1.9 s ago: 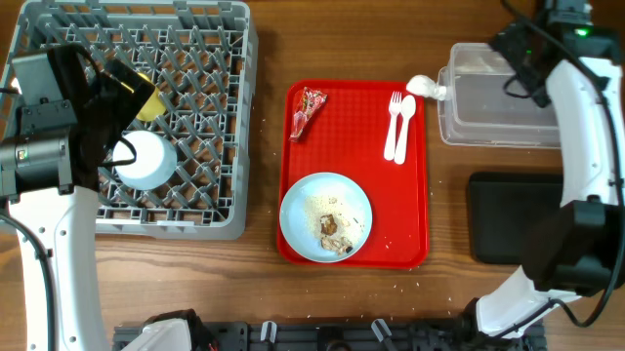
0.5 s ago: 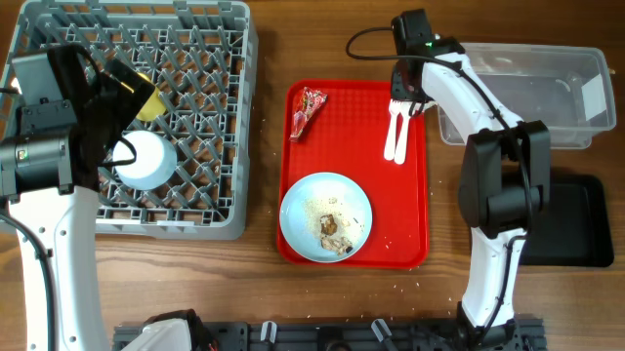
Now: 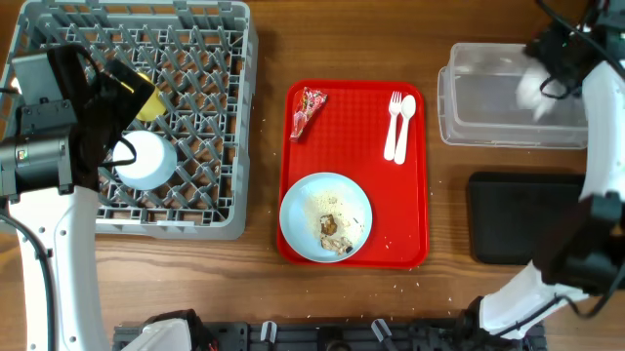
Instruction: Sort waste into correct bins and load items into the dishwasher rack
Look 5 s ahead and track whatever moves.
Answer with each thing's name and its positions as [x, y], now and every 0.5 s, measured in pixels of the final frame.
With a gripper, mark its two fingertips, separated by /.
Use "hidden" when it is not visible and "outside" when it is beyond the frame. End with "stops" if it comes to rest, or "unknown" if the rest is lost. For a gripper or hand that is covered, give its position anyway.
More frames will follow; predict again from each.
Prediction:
crumpled white napkin: [533, 92] [515, 103] [515, 103] [515, 103] hidden hidden [515, 103] stops
red snack wrapper: [308, 112] [308, 112] [308, 112] [488, 75] [531, 101] [529, 119] stops
white plastic fork: [393, 126] [393, 126] [393, 126] [393, 126] [393, 126] [393, 126] [393, 126] [393, 126] [391, 125] [304, 89] [207, 69]
robot's left gripper: [103, 124]/[137, 78] [103, 124]/[137, 78] [103, 124]/[137, 78] [103, 124]/[137, 78] [103, 124]/[137, 78] [134, 110]/[166, 67] [338, 103]/[389, 112] [378, 109]/[405, 114] [381, 119]/[393, 121] [342, 86]/[343, 86] [213, 61]/[213, 61]
robot's right gripper: [533, 47]/[566, 72] [346, 28]/[389, 35] [293, 122]/[311, 132] [490, 44]/[490, 44] [442, 38]/[476, 64] [420, 55]/[466, 78] [567, 37]/[605, 82] stops

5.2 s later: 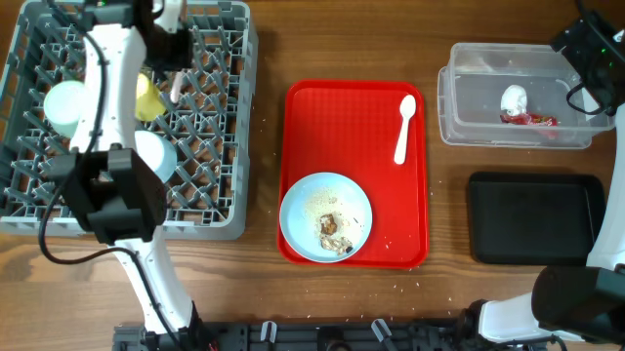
white plastic fork: [181, 72] [203, 83] [212, 87] stops
white plastic spoon: [404, 129] [404, 129] [404, 129] hidden hidden [166, 60] hidden hidden hidden hidden hidden
robot's left gripper: [186, 61]/[186, 61] [185, 64]/[206, 63] [354, 86]/[372, 87] [396, 121]/[416, 124] [396, 121]/[397, 121] [189, 39]/[190, 39] [184, 59]/[192, 59] [158, 61]/[201, 56] [58, 78]/[90, 38] [47, 84]/[78, 42] [47, 84]/[78, 42]
robot's right gripper: [567, 37]/[605, 82] [567, 37]/[605, 82] [567, 37]/[605, 82] [567, 37]/[605, 82] [567, 37]/[605, 82] [567, 37]/[605, 82] [567, 37]/[605, 82] [567, 37]/[605, 82] [551, 22]/[573, 73] [350, 183]/[370, 183] [366, 194]/[372, 194]

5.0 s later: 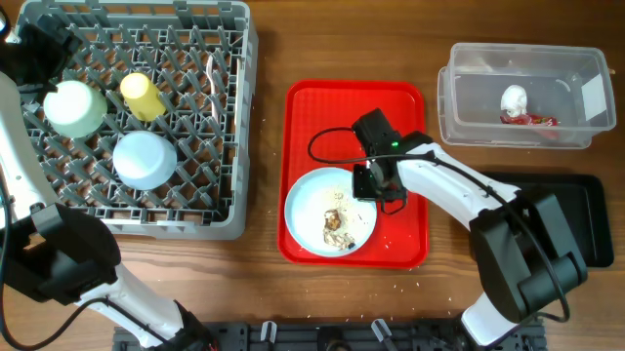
light blue plate: [330, 212] [349, 192] [365, 175] [369, 186] [408, 188] [492, 181] [543, 193] [547, 185] [551, 182] [554, 177] [522, 122]
robot's right gripper: [366, 194]/[372, 194] [404, 133]/[414, 135] [308, 194]/[333, 185] [328, 198]/[329, 198] [366, 187]/[367, 187] [457, 152]/[457, 152] [535, 151]/[535, 151] [556, 143]/[556, 143] [570, 143]/[570, 143] [577, 138]/[576, 139] [558, 113]/[558, 114]

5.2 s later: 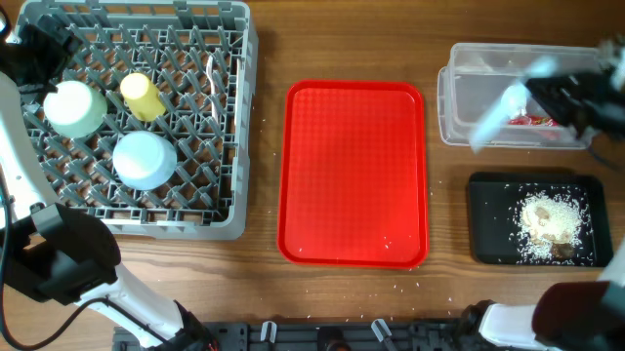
light blue plate: [511, 103] [286, 78] [214, 83] [210, 88] stops
robot's left gripper: [47, 84]/[78, 42] [47, 85]/[77, 42] [47, 85]/[77, 42] [47, 85]/[77, 42] [47, 85]/[78, 42] [47, 85]/[78, 42] [47, 85]/[77, 42] [47, 85]/[78, 42] [61, 114]/[92, 71] [160, 165]/[202, 149] [172, 192]/[217, 187]
robot's right gripper: [522, 80]/[521, 80] [231, 48]/[231, 48] [227, 55]/[247, 70] [409, 126]/[471, 138] [448, 228]/[504, 247] [417, 179]/[470, 161] [444, 178]/[498, 171] [448, 179]/[501, 176] stops

